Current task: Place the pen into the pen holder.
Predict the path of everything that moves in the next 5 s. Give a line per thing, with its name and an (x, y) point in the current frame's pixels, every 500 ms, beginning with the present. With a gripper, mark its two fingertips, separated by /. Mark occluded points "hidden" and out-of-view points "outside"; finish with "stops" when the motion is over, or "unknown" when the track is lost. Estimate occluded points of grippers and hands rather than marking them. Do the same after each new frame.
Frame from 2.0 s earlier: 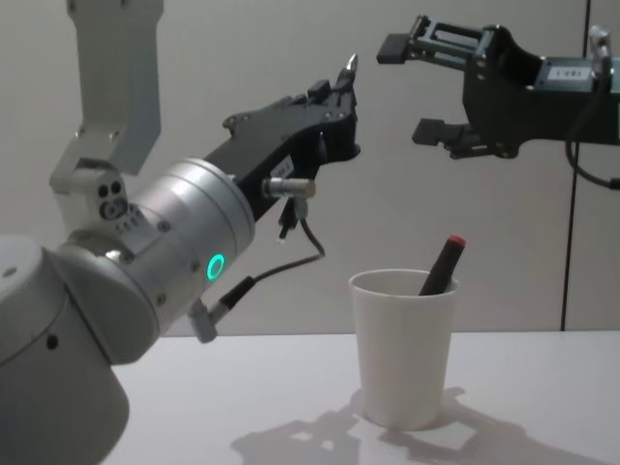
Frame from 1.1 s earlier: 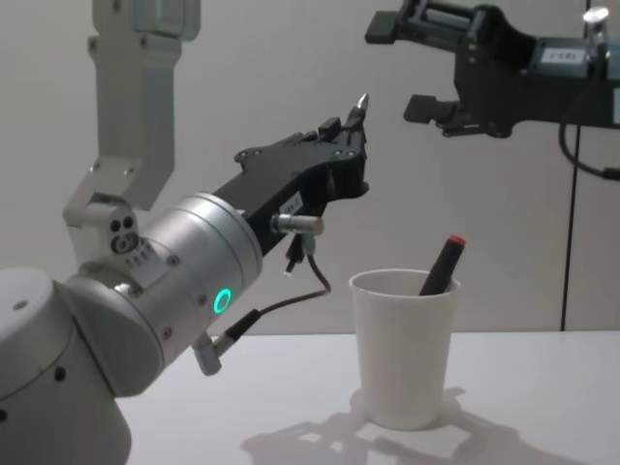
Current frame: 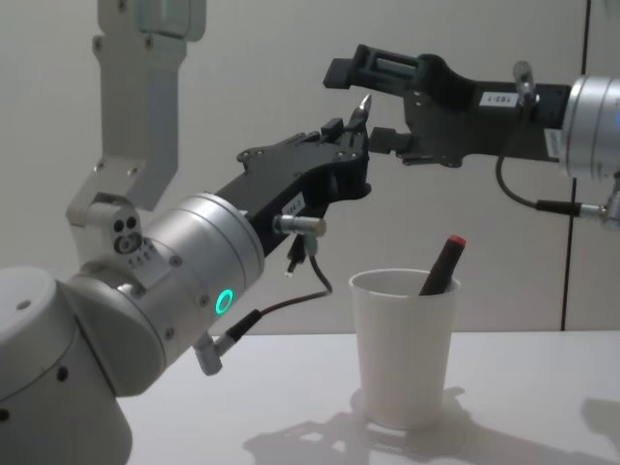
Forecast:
right gripper: (332, 76)/(376, 140) (325, 76)/(366, 142) (339, 73)/(378, 140) (347, 69)/(382, 139) (347, 77)/(380, 146) (343, 75)/(375, 146) (340, 75)/(370, 146) (339, 76)/(369, 147) (340, 72)/(370, 144) (341, 73)/(369, 140) (346, 89)/(365, 126)

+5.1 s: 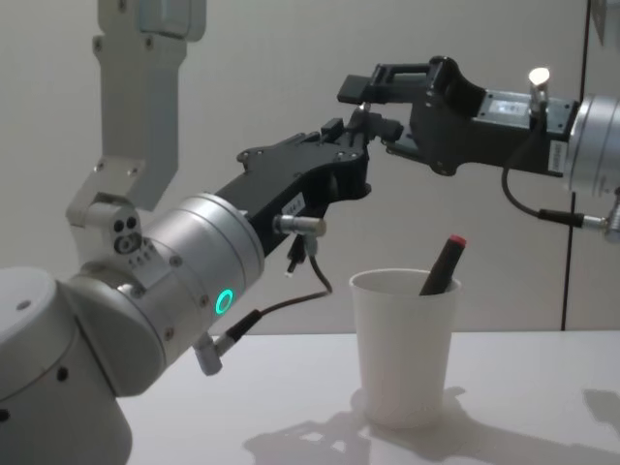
black pen with silver tip: (329, 185) (330, 189) (330, 189) (330, 189) (330, 189) (330, 189) (330, 189) (336, 186) (355, 179) (381, 156) (410, 111)
left gripper: (336, 125)/(357, 124) (337, 124)/(358, 123) (337, 124)/(358, 123) (337, 124)/(358, 123) (337, 124)/(358, 123) (330, 124)/(366, 123) (315, 124)/(383, 123) (302, 125)/(399, 122) stops
right gripper: (348, 92)/(364, 123) (356, 102)/(362, 115) (356, 102)/(362, 115) (356, 102)/(362, 115) (356, 102)/(362, 115) (355, 102)/(362, 115) (355, 102)/(361, 115) (360, 100)/(367, 114) (380, 96)/(387, 109) (407, 77)/(413, 87) (437, 34)/(444, 39)

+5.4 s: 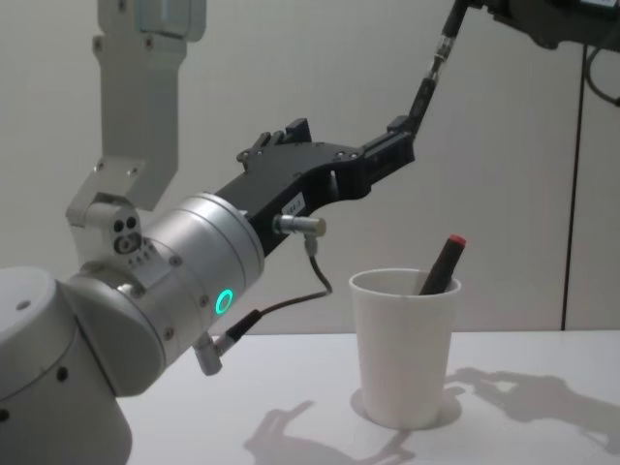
black pen with silver tip: (433, 75) (427, 94) (424, 112) (426, 127) (425, 138) (427, 141) (433, 145) (434, 146) (425, 158) (413, 184) (400, 212)
right gripper: (462, 0)/(469, 0) (443, 14)/(450, 17) (431, 28)/(439, 33) (431, 44)/(439, 47) (429, 56)/(436, 58) (431, 60)/(438, 62) (436, 65)/(444, 67) (438, 66)/(445, 68) (429, 77)/(436, 79) (414, 105)/(422, 105) (399, 136)/(406, 133)

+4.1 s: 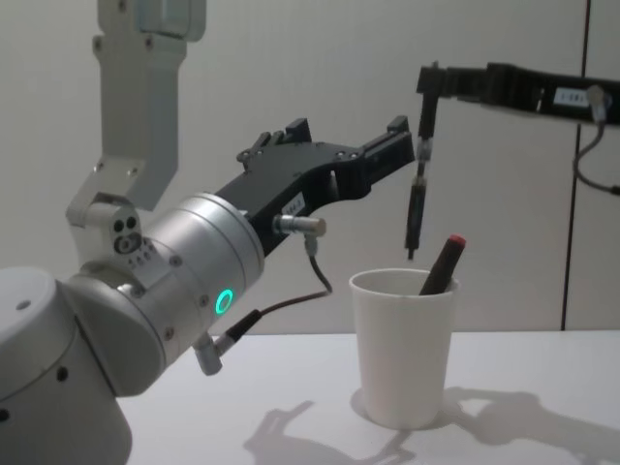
black pen with silver tip: (422, 161) (410, 189) (398, 218) (423, 327) (419, 332) stops
left gripper: (301, 125)/(400, 122) (301, 125)/(400, 122) (301, 125)/(400, 122) (301, 125)/(400, 122) (301, 124)/(401, 121) (301, 124)/(400, 121) (301, 125)/(400, 122) (301, 125)/(400, 122) (297, 131)/(395, 130) (274, 153)/(369, 161) (239, 183)/(331, 204)
right gripper: (426, 80)/(434, 82) (411, 111)/(419, 111) (396, 142)/(403, 139) (400, 152)/(381, 138) (404, 149)/(380, 133) (415, 128)/(393, 127) (463, 107)/(462, 112) (541, 105)/(554, 108) (595, 116)/(607, 119) (594, 145)/(612, 149) (569, 186)/(597, 192)

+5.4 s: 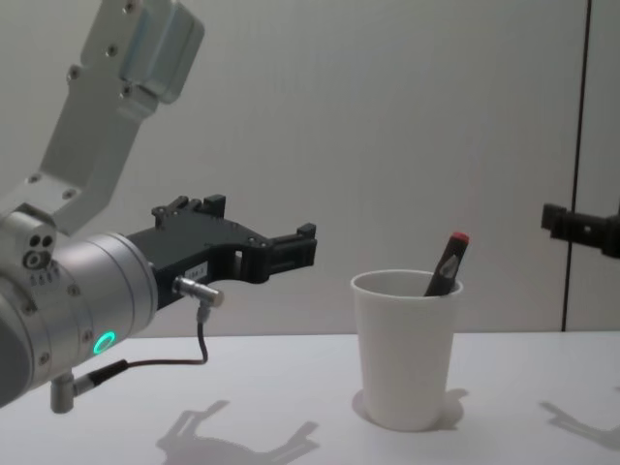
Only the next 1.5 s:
right gripper: (549, 217)/(586, 223) (539, 246)/(618, 233) (538, 256)/(618, 241) (538, 256)/(618, 241)

